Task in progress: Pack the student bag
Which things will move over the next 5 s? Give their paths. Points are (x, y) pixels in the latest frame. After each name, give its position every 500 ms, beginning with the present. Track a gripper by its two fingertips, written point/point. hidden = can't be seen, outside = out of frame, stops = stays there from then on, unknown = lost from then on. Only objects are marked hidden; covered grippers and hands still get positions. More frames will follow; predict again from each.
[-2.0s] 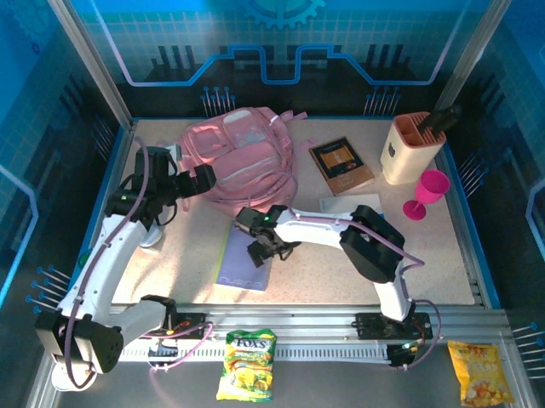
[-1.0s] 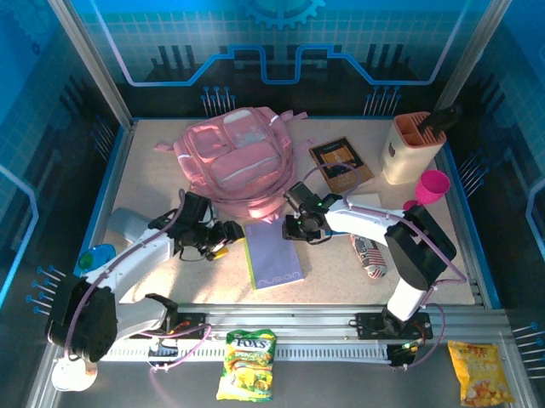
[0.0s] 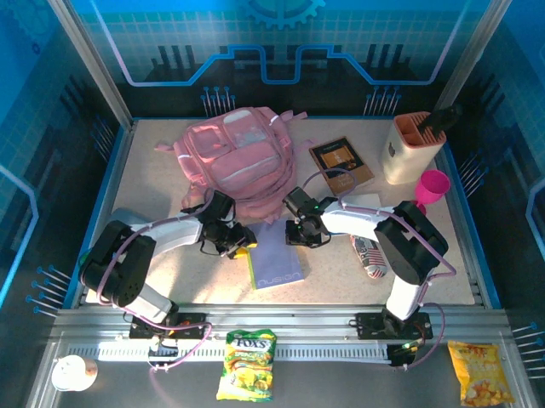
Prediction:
purple notebook with green spine: (273, 252) (273, 252) (274, 252) (276, 250) (275, 238) (271, 217) (267, 199) (261, 184) (255, 169) (258, 161) (283, 164)
robot's left gripper: (247, 252)/(255, 246) (243, 253)/(252, 248) (248, 252)/(254, 249) (255, 250)/(259, 247) (262, 242)/(265, 239) (260, 235)/(260, 235) (239, 185)/(240, 185) (236, 160)/(237, 160) (238, 158)/(238, 158) (236, 166)/(238, 163) (224, 181)/(246, 176)
robot's right gripper: (291, 242)/(297, 242) (291, 242)/(297, 242) (292, 242)/(297, 242) (293, 242)/(296, 243) (293, 242)/(296, 243) (296, 239)/(308, 241) (300, 198)/(316, 210) (271, 182)/(279, 200) (268, 174)/(271, 186) (275, 177)/(275, 178) (301, 175)/(302, 175)

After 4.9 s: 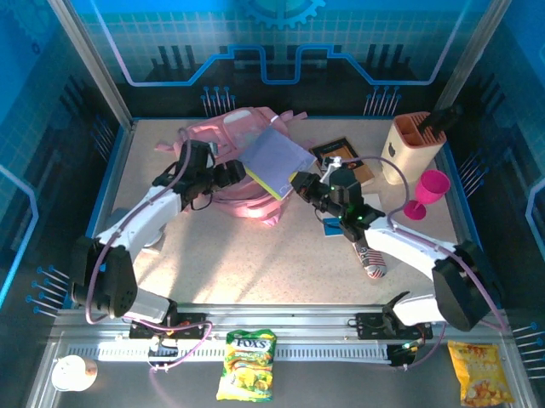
pink backpack: (239, 162) (239, 162) (239, 162) (239, 162) (242, 168) (242, 170) (243, 172) (241, 174) (231, 174) (216, 175) (216, 175)
purple notebook with green spine: (276, 163) (313, 169) (316, 177) (327, 176) (328, 183) (297, 176) (266, 170) (245, 167) (239, 168) hidden hidden
robot's left gripper: (222, 180)/(242, 172) (239, 179)/(255, 185) (245, 175)/(256, 183) (250, 176)/(251, 176) (240, 149)/(241, 150) (241, 149)/(241, 149) (242, 151)/(243, 151) (241, 150)/(241, 150) (217, 156)/(218, 156) (201, 173)/(230, 169) (202, 174)/(232, 171)
robot's right gripper: (292, 177)/(292, 177) (325, 184)/(325, 185) (328, 191)/(329, 192) (337, 191)/(338, 191) (338, 197)/(339, 197) (303, 192)/(304, 193) (274, 176)/(275, 177) (254, 166)/(260, 174) (276, 179)/(288, 193) (305, 189)/(330, 204) (299, 189)/(326, 197)

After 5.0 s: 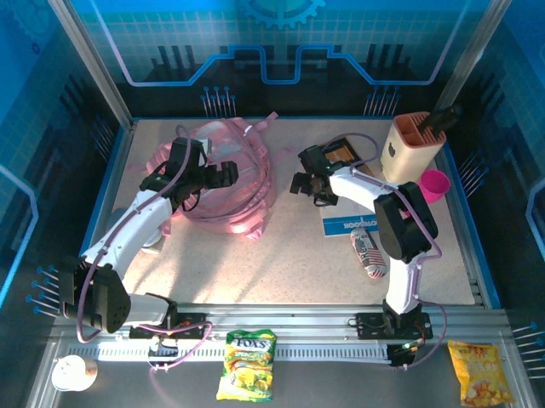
white and blue notebook: (352, 215) (336, 220) (322, 228) (315, 235) (315, 235) (311, 233) (302, 227) (301, 226) (301, 226) (301, 226) (299, 221)
robot's left gripper: (202, 174)/(232, 171) (205, 174)/(234, 172) (209, 174)/(238, 171) (227, 175)/(252, 172) (281, 211)/(296, 212) (290, 228)/(299, 229) (288, 237)/(296, 239) (287, 226)/(297, 227) (276, 226)/(287, 225) (278, 226)/(290, 225) (281, 224)/(291, 221)
robot's right gripper: (299, 189)/(326, 197) (297, 194)/(322, 202) (263, 225)/(286, 231) (299, 206)/(320, 216) (324, 220)/(342, 232) (323, 217)/(337, 226) (309, 202)/(321, 210) (307, 202)/(318, 209) (309, 216)/(320, 222) stops

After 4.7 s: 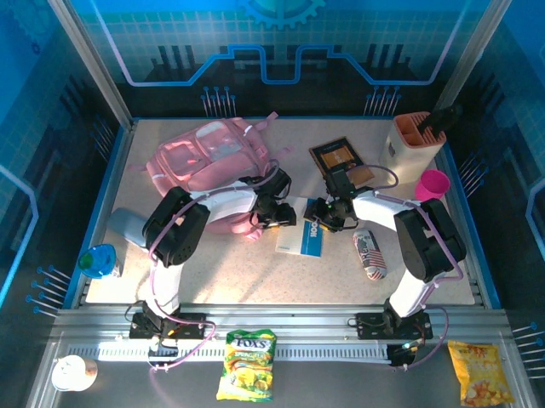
white and blue notebook: (301, 226) (297, 218) (294, 210) (291, 202) (259, 175) (233, 155) (238, 161) (266, 158) (297, 162) (306, 167) (319, 168)
robot's left gripper: (279, 227)/(291, 225) (287, 220)/(295, 218) (292, 220)/(295, 218) (286, 204)/(286, 204) (238, 174)/(238, 174) (230, 164)/(230, 164) (229, 168)/(230, 165) (221, 191)/(236, 178) (220, 185)/(242, 187) (225, 186)/(239, 195) (230, 181)/(231, 182)
robot's right gripper: (308, 219)/(320, 226) (309, 219)/(321, 225) (309, 219)/(321, 225) (308, 207)/(320, 217) (288, 182)/(296, 200) (256, 166)/(260, 186) (255, 168)/(256, 172) (279, 167)/(279, 167) (314, 169)/(315, 170) (318, 174)/(318, 175) (332, 176)/(332, 176)

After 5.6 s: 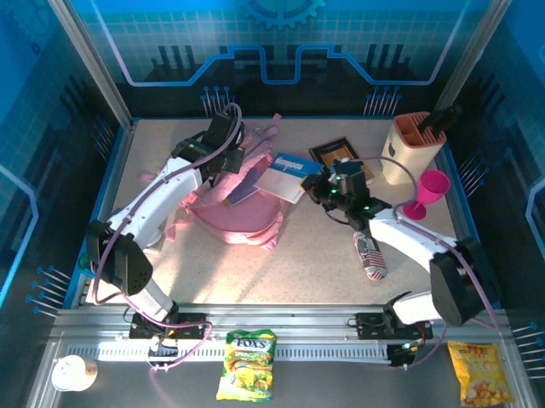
white and blue notebook: (288, 178) (249, 178) (237, 177) hidden hidden hidden hidden hidden hidden hidden hidden
brown and black book: (341, 166) (341, 166) (341, 166) (341, 166) (341, 166) (341, 166) (341, 167) (319, 195) (313, 203) (316, 204) (318, 205)
robot's left gripper: (227, 154)/(228, 154) (230, 155)/(231, 155) (231, 155)/(232, 155) (231, 163)/(232, 163) (217, 187)/(241, 190) (221, 183)/(251, 181) (230, 185)/(258, 183) (252, 189)/(277, 186) (284, 197)/(303, 193) (296, 207)/(313, 204) (295, 210)/(311, 207)
robot's right gripper: (303, 183)/(303, 183) (271, 184)/(272, 185) (247, 174)/(255, 185) (277, 180)/(290, 194) (303, 169)/(328, 183) (311, 163)/(336, 173) (313, 167)/(336, 178) (287, 194)/(307, 208) (310, 179)/(327, 191) (320, 190)/(336, 193) (328, 199)/(342, 201)

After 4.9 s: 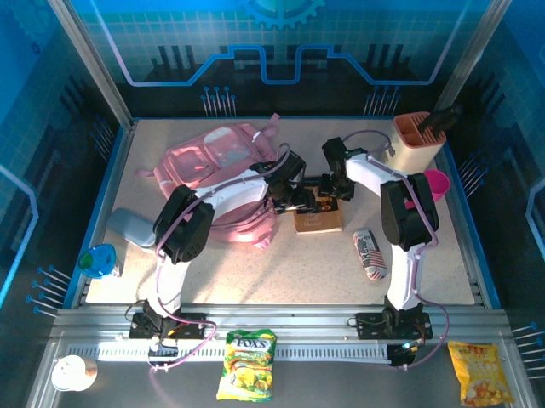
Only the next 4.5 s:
brown and black book: (318, 205) (319, 207) (320, 207) (324, 207) (327, 207) (326, 207) (317, 194) (291, 175) (266, 155) (250, 144)
robot's left gripper: (294, 210)/(310, 208) (296, 208)/(311, 206) (297, 210)/(314, 208) (304, 206)/(316, 202) (307, 206)/(316, 202) (307, 210)/(314, 206) (304, 195)/(306, 194) (260, 165)/(261, 164) (241, 159)/(242, 158) (244, 155)/(245, 153)
robot's right gripper: (325, 197)/(339, 199) (329, 200)/(342, 203) (329, 201)/(342, 204) (333, 201)/(344, 205) (333, 201)/(343, 205) (333, 202)/(342, 205) (329, 193)/(344, 202) (319, 168)/(332, 186) (287, 163)/(293, 185) (269, 157)/(270, 177)

